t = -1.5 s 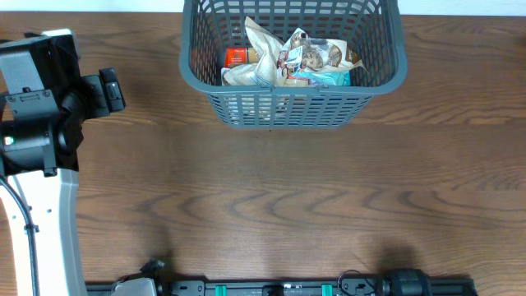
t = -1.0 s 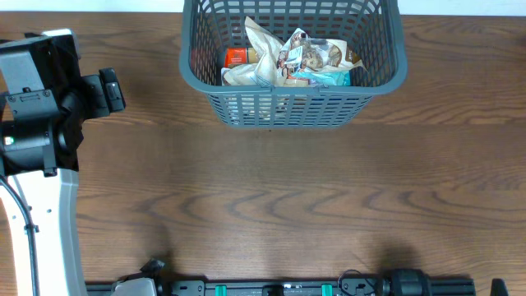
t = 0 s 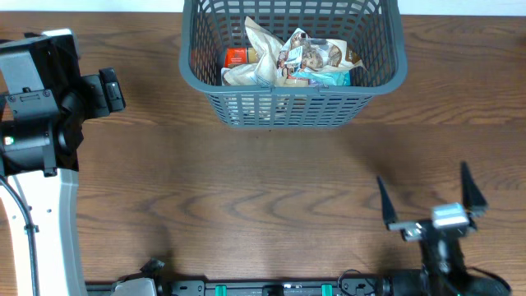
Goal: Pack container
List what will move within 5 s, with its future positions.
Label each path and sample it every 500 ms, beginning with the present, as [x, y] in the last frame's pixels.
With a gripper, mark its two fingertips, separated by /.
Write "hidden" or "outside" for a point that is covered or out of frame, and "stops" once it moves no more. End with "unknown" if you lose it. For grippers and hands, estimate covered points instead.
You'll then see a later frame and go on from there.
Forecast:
robot's left gripper: [50, 81]/[107, 74] [50, 81]/[107, 74] [50, 81]/[107, 74] [50, 81]/[107, 74] [50, 81]/[107, 74] [51, 81]/[108, 75] [54, 39]/[119, 45] [68, 90]/[139, 105] [101, 138]/[164, 156] [120, 131]/[175, 147] [126, 154]/[180, 169]
robot's right gripper: [390, 174]/[450, 164] [366, 166]/[414, 155] [364, 168]/[411, 158] stops

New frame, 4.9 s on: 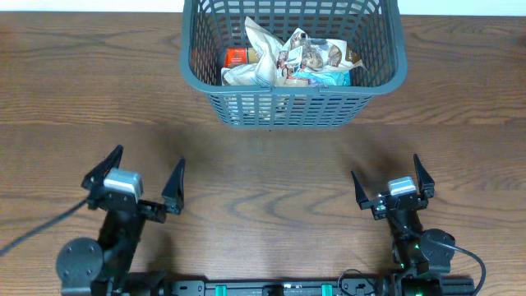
robot's left gripper: [123, 150]/[178, 165] [136, 160]/[186, 174] [144, 161]/[191, 174] [148, 163]/[193, 175] [141, 164]/[187, 172] stops

